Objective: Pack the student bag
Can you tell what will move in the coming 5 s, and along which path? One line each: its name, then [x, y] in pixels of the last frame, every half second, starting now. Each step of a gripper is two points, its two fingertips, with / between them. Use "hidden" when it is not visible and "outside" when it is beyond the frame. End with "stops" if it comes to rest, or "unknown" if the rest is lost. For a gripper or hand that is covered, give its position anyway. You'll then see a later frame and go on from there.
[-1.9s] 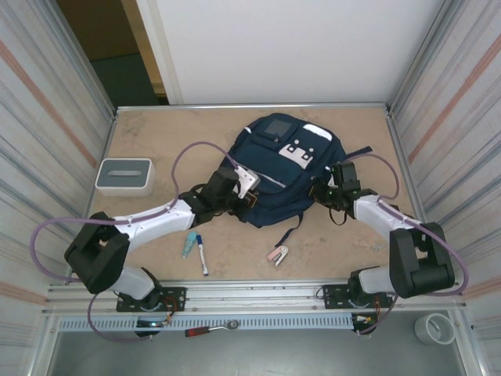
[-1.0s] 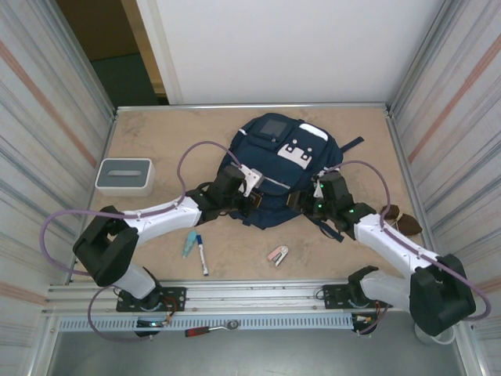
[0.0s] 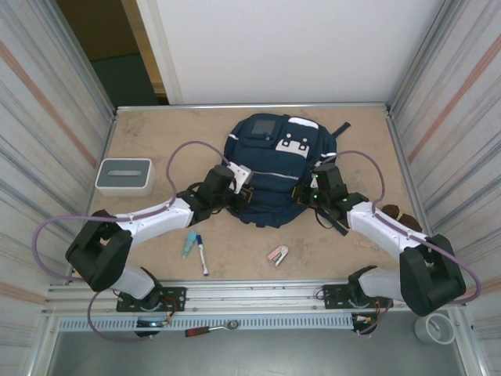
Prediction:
navy blue backpack: [276, 168] [271, 168] [266, 168] [263, 167] [263, 166] [265, 166] [266, 165] [264, 164] [260, 165] [255, 166] [253, 167]
robot's left gripper: [248, 193]/[249, 194] [248, 196]/[249, 197] [265, 199]/[266, 199] [268, 201]/[269, 202] [258, 201]/[259, 201] [240, 192]/[241, 193] [234, 183]/[238, 184] [237, 175]/[253, 188] [256, 178]/[269, 197] [241, 162]/[246, 167] [237, 162]/[238, 163]
robot's right gripper: [296, 192]/[297, 192] [306, 188]/[306, 188] [306, 171]/[315, 174] [297, 189]/[309, 196] [304, 188]/[304, 188] [306, 187]/[306, 187] [303, 188]/[303, 188] [292, 193]/[292, 193] [291, 194]/[291, 194] [277, 201]/[282, 201] [280, 184]/[300, 177]

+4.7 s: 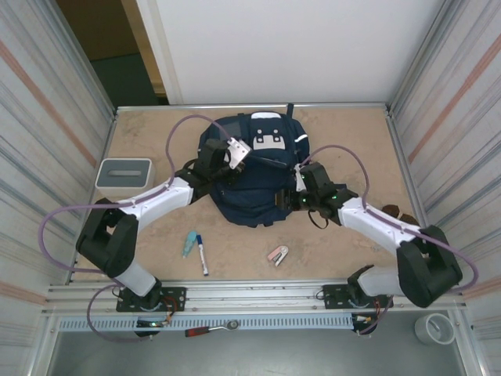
teal correction tape: [189, 243] [189, 243] [189, 243] [189, 243] [189, 243] [189, 243] [189, 243] [189, 243] [189, 243] hidden [250, 170]
robot's left gripper: [239, 161]/[240, 162] [235, 161]/[236, 163] [220, 160]/[230, 166] [186, 203]/[206, 204] [173, 229]/[194, 228] [175, 240]/[193, 239] [179, 242]/[195, 241] [182, 243]/[195, 242] [185, 241]/[193, 240] [195, 212]/[202, 212] [244, 179]/[251, 179]
robot's right gripper: [278, 198]/[290, 197] [273, 175]/[293, 166] [262, 161]/[263, 161] [263, 161]/[264, 160] [262, 161]/[263, 161] [263, 162]/[264, 161] [264, 162]/[265, 162] [264, 163]/[265, 162] [264, 163]/[265, 162] [265, 160]/[266, 160] [264, 144]/[265, 144]

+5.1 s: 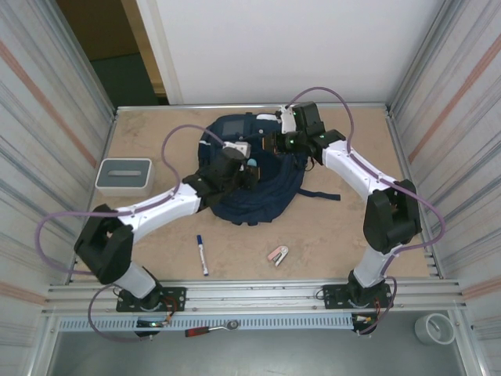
white marker with blue cap: [202, 255] [202, 255] [202, 255] [203, 252] [205, 244] hidden hidden [246, 150] stops
robot's left gripper: [249, 171]/[256, 171] [236, 163]/[252, 167] [195, 226]/[214, 227] [197, 250]/[208, 250] [208, 233]/[211, 234] [238, 172]/[241, 175] [251, 151]/[254, 163] [265, 193]/[270, 212] [270, 243]/[280, 264] [271, 249]/[279, 262] [261, 219]/[266, 230]

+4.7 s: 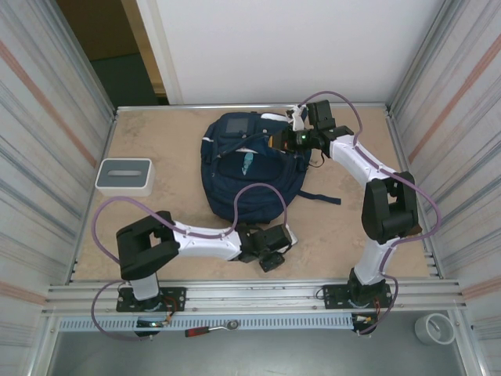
robot's left gripper: [272, 249]/[278, 259] [248, 194]/[253, 204] [255, 159]/[258, 171] [251, 157]/[258, 175] [195, 156]/[217, 167] [213, 155]/[232, 159] [208, 182]/[227, 186] [219, 170]/[234, 169] [253, 200]/[268, 204] [228, 182]/[246, 186] [244, 184]/[255, 186]
robot's right gripper: [270, 143]/[271, 144] [272, 143]/[273, 144] [273, 145]/[274, 145] [273, 145]/[274, 145] [273, 167]/[282, 169] [264, 166]/[271, 167] [285, 174]/[295, 176] [278, 158]/[288, 162] [275, 137]/[284, 141] [284, 139]/[298, 141] [286, 192]/[299, 192]

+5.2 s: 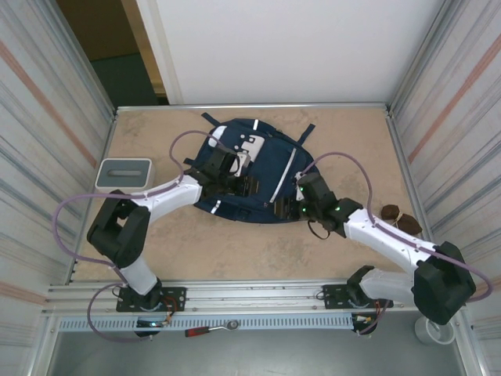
navy blue backpack: [255, 172] [255, 172] [255, 172] [255, 171] [255, 171] [253, 172] [253, 172] [251, 174] [249, 175] stops
robot's left gripper: [245, 185]/[256, 187] [252, 186]/[254, 186] [252, 186]/[254, 186] [252, 186]/[254, 187] [251, 185]/[252, 185] [243, 183]/[244, 183] [232, 177]/[241, 179] [249, 179]/[259, 196] [266, 191]/[269, 201] [265, 194]/[266, 197] [244, 189]/[250, 202]
robot's right gripper: [278, 206]/[290, 206] [257, 210]/[266, 210] [257, 206]/[265, 207] [258, 206]/[266, 208] [263, 204]/[264, 204] [278, 207]/[278, 207] [287, 204]/[287, 204] [284, 201]/[284, 201] [283, 201]/[283, 201] [295, 191]/[295, 191] [283, 192]/[283, 192]

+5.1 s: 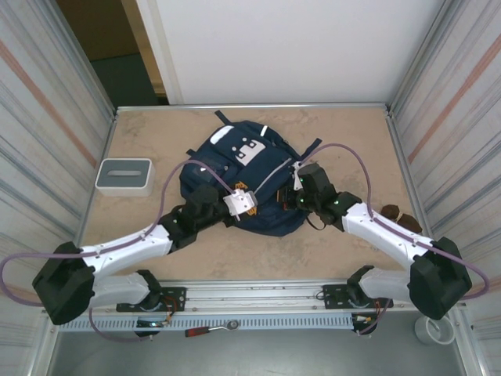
navy blue backpack: [247, 179] [243, 182] [243, 184] [239, 185] [237, 187] [233, 188] [232, 188] [232, 188] [237, 188] [259, 186] [265, 186]
robot's left gripper: [247, 189]/[255, 206] [259, 198]/[261, 204] [243, 199]/[244, 201] [246, 185]/[255, 202] [259, 195]/[260, 197] [249, 196]/[249, 198] [248, 200]/[248, 201] [248, 200]/[248, 202] [247, 200]/[248, 203] [254, 201]/[255, 204] [250, 187]/[257, 202]
robot's right gripper: [280, 194]/[280, 194] [272, 199]/[272, 199] [293, 187]/[293, 187] [283, 187]/[283, 187] [281, 191]/[281, 191] [278, 184]/[278, 184] [288, 177]/[297, 179] [281, 161]/[296, 168] [286, 166]/[287, 167] [314, 179]/[314, 180] [324, 163]/[342, 168]

